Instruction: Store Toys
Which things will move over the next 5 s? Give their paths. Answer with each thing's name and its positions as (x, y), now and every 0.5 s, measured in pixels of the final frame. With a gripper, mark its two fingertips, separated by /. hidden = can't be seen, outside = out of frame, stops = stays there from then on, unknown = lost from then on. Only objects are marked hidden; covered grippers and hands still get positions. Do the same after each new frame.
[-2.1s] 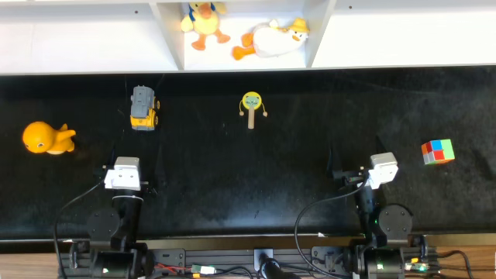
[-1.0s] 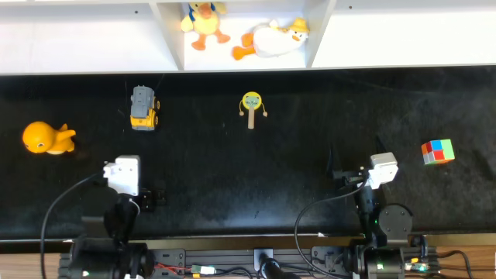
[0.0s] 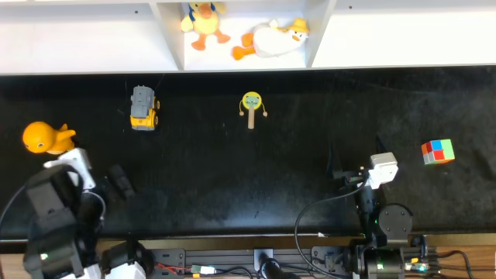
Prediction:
orange rubber dinosaur toy: (48, 138) (48, 138) (48, 138) (48, 138) (48, 138) (49, 138) (49, 138) (49, 138) (49, 138) (47, 135) (41, 117)
robot's left gripper: (94, 187)/(131, 168) (76, 188)/(110, 165) (61, 188)/(91, 162) (33, 188)/(73, 168) (23, 181)/(65, 165) (12, 170)/(55, 156) (13, 155)/(54, 144) (16, 145)/(57, 138) (22, 144)/(54, 138) (38, 139)/(44, 138) (33, 125)/(38, 124)

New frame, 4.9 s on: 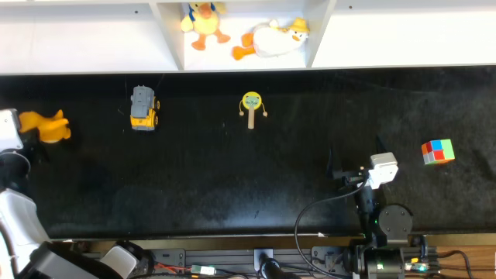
orange rubber dinosaur toy: (43, 126) (36, 78) (34, 67) (33, 57) (35, 57) (35, 56) (36, 50) (40, 47) (40, 43) stops
robot's left gripper: (32, 131)/(37, 130) (24, 84)/(28, 83) (14, 75)/(18, 74) (21, 62)/(25, 61) (23, 63)/(26, 62) (23, 60)/(27, 59) (24, 56)/(28, 55) (31, 50)/(35, 49) (33, 45)/(36, 44) (37, 39)/(40, 38) (29, 40)/(47, 37)

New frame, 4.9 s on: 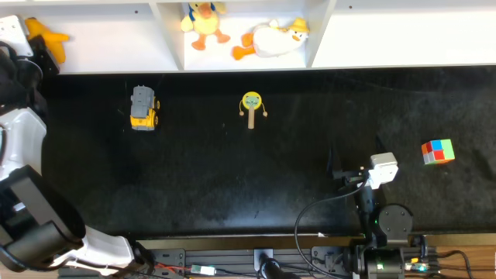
robot's left gripper: (34, 39)/(43, 37) (22, 46)/(62, 38) (35, 59)/(73, 51) (43, 86)/(84, 79) (90, 123)/(126, 118) (100, 126)/(137, 122) (125, 118)/(161, 120) (124, 114)/(159, 116) (123, 111)/(156, 113) (129, 109)/(148, 110) (130, 111)/(146, 112)

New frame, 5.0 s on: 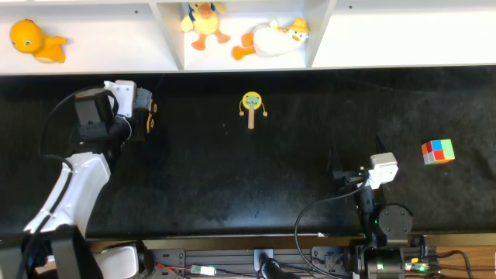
yellow and grey toy truck: (140, 110) (136, 108) (133, 101) (128, 76) (125, 54) (124, 41) stops
robot's left gripper: (130, 111)/(146, 112) (125, 114)/(142, 116) (118, 101)/(136, 102) (113, 74)/(131, 74) (112, 55)/(130, 54) (110, 40)/(128, 39) (111, 40)/(129, 38) (104, 49)/(141, 45) (99, 92)/(139, 88) (100, 127)/(142, 124) (113, 132)/(156, 135)

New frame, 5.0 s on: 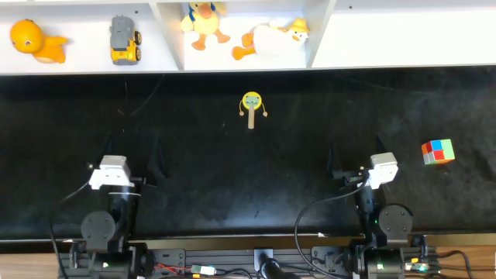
robot's left gripper: (113, 132)/(156, 135) (108, 143)/(149, 140) stops
robot's right gripper: (334, 142)/(377, 136) (334, 142)/(377, 136) (334, 142)/(377, 136) (334, 142)/(377, 136) (334, 142)/(377, 136) (335, 142)/(378, 136) (327, 138)/(371, 132) (298, 149)/(342, 147) (274, 142)/(316, 147) (252, 141)/(293, 144) (240, 125)/(279, 131)

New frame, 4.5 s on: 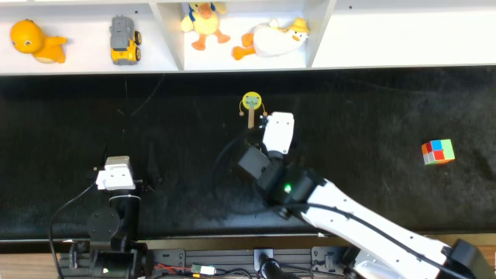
robot's right gripper: (252, 141)/(293, 144) (240, 125)/(279, 131) (233, 128)/(270, 132) (243, 123)/(280, 125) (243, 126)/(279, 125) (238, 127)/(273, 124) (236, 126)/(265, 123) (249, 127)/(255, 127) (250, 131)/(254, 130) (275, 138)/(279, 137) (323, 149)/(328, 150)

